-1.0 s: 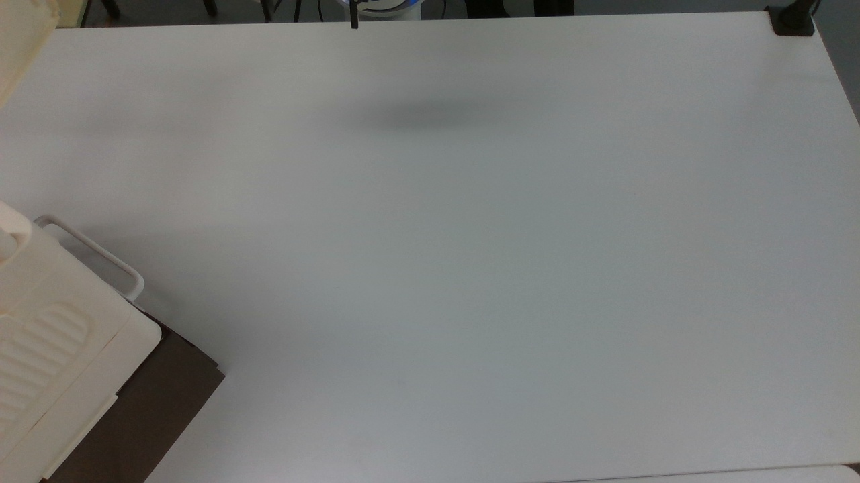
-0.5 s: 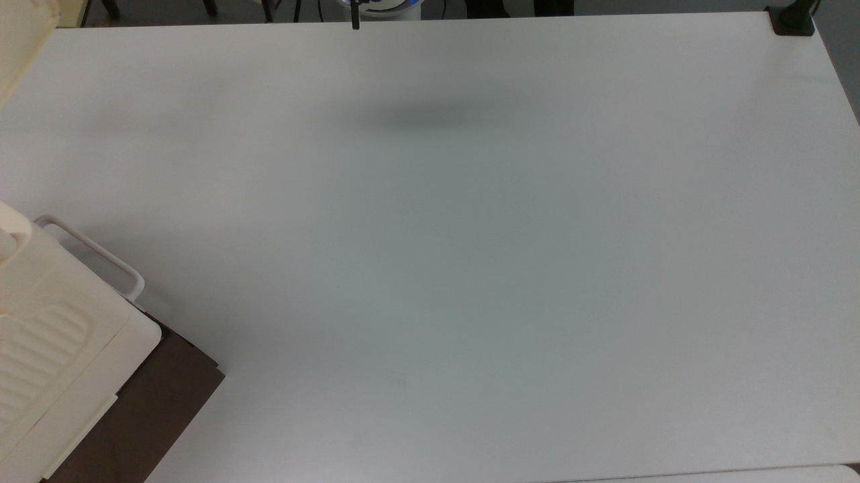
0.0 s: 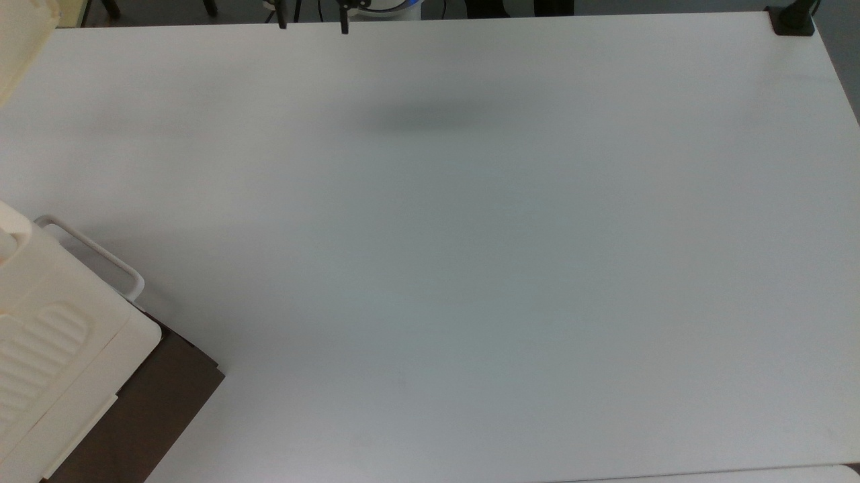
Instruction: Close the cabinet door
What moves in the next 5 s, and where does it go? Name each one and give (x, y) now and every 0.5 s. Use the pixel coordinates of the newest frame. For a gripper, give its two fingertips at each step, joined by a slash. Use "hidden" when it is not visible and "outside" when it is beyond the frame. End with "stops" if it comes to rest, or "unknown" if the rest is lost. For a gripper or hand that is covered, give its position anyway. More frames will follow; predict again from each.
cream cabinet door with wooden handle: (13, 38) (13, 38) (13, 38) (13, 38) (13, 38) (13, 38) (52, 72) (56, 181) (51, 235) stops
gripper: (286, 34)/(343, 39) (301, 34)/(302, 34) outside outside outside outside (0, 24)/(1, 25) outside (5, 157)/(6, 157) outside outside

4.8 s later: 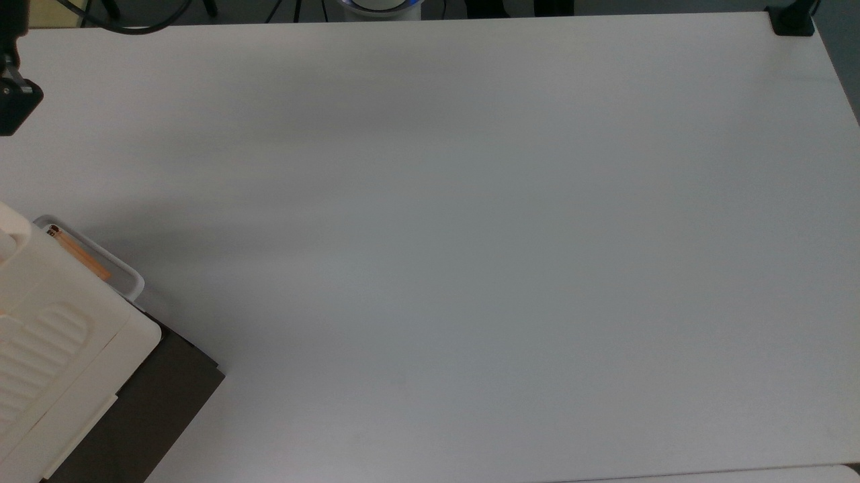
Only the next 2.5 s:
gripper: outside (31, 204)/(31, 204) (184, 129)/(185, 129) (308, 45)/(308, 45) (303, 37)/(328, 36) (257, 22)/(336, 24)

